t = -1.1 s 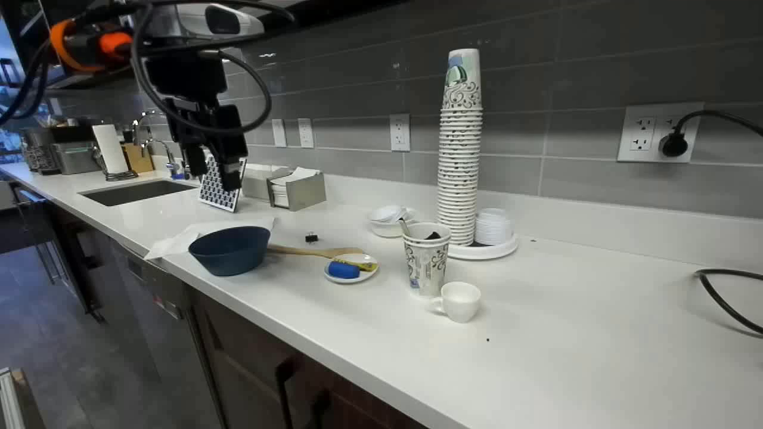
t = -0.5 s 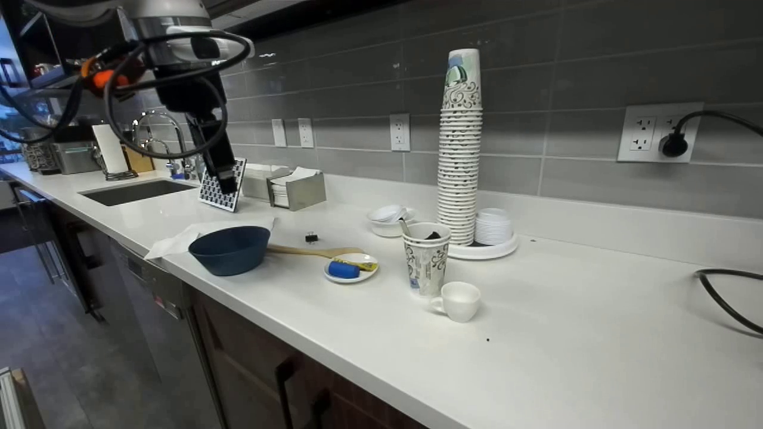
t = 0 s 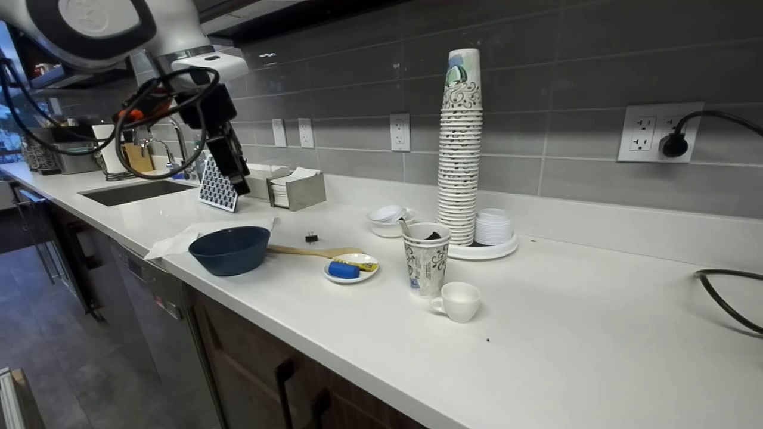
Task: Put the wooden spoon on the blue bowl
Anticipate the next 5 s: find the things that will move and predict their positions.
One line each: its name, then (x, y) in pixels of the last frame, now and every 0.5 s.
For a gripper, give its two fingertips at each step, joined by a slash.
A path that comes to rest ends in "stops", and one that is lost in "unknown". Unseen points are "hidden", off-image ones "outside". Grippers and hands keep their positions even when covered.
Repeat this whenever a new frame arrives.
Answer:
wooden spoon: (308, 251) (308, 251) (308, 251) (308, 251) (308, 251) (308, 251) (308, 251) (308, 251) (308, 249) (310, 245) (311, 228)
gripper: (245, 193)/(245, 176) (234, 205)/(246, 189) (242, 218)/(261, 202) (248, 226)/(264, 209) (282, 241)/(294, 225) (302, 254)/(312, 239) (302, 257)/(312, 242) (301, 264)/(308, 252) (306, 256)/(309, 249) (310, 249)/(311, 246) (315, 233)/(317, 229)

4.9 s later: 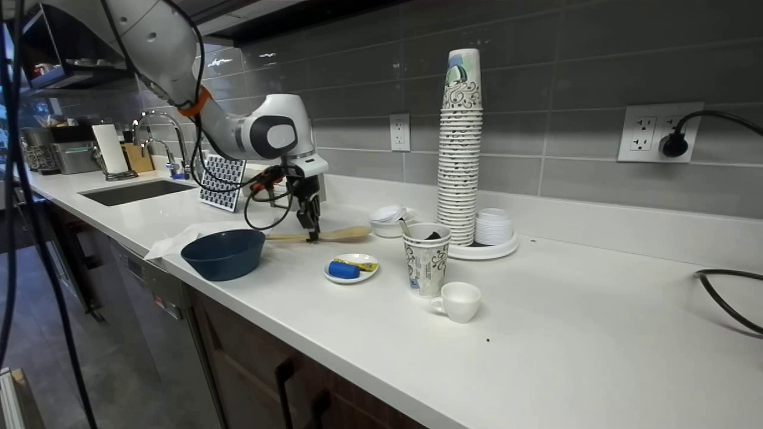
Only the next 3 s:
wooden spoon: (312, 237) (309, 204) (271, 211) (230, 222) (223, 230) (225, 238) (227, 244)
gripper: (315, 239)/(317, 235) (309, 208)/(312, 205) (256, 203)/(261, 200) (216, 223)/(222, 219) (219, 242)/(224, 237) (218, 237)/(234, 223) (200, 196)/(214, 181)

